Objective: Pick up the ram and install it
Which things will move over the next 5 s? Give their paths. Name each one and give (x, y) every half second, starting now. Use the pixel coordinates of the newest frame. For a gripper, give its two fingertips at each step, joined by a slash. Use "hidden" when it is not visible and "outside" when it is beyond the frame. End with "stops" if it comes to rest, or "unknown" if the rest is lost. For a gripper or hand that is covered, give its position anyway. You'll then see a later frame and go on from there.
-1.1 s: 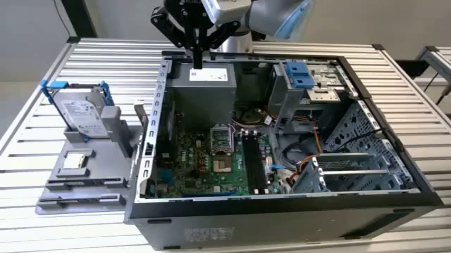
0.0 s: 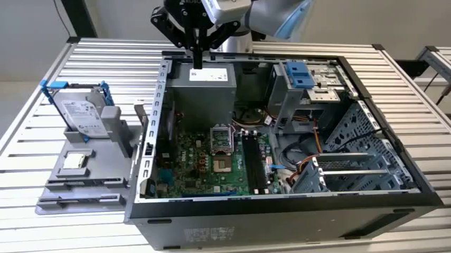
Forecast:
gripper: (199, 65)/(199, 65) (197, 65)/(197, 65) (192, 66)/(192, 66) (186, 66)/(186, 66) (179, 66)/(179, 66) (172, 66)/(172, 66) (164, 67)/(164, 67) (157, 67)/(157, 67) (149, 67)/(149, 67) (140, 68)/(140, 68) (129, 68)/(129, 68)

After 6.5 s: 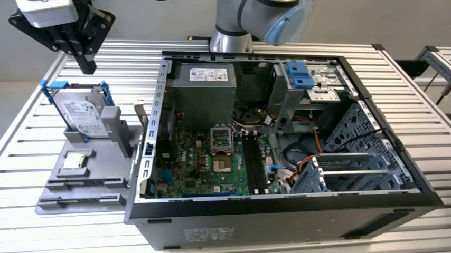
gripper: (91, 71)/(91, 71) (77, 72)/(77, 72) (63, 73)/(63, 73) (52, 73)/(52, 73) (49, 73)/(49, 73) (49, 74)/(49, 74) (48, 76)/(48, 76) (46, 79)/(46, 79) (45, 81)/(45, 81) (44, 85)/(44, 85) (41, 89)/(41, 89)

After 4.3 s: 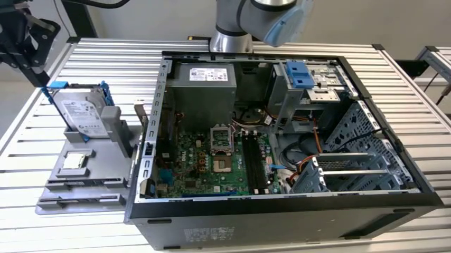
gripper: (44, 83)/(44, 83) (42, 87)/(42, 87) (39, 92)/(39, 92) (36, 98)/(36, 98) (33, 104)/(33, 104) (29, 110)/(29, 110) (26, 117)/(26, 117) (23, 123)/(23, 123) (20, 128)/(20, 128) stops

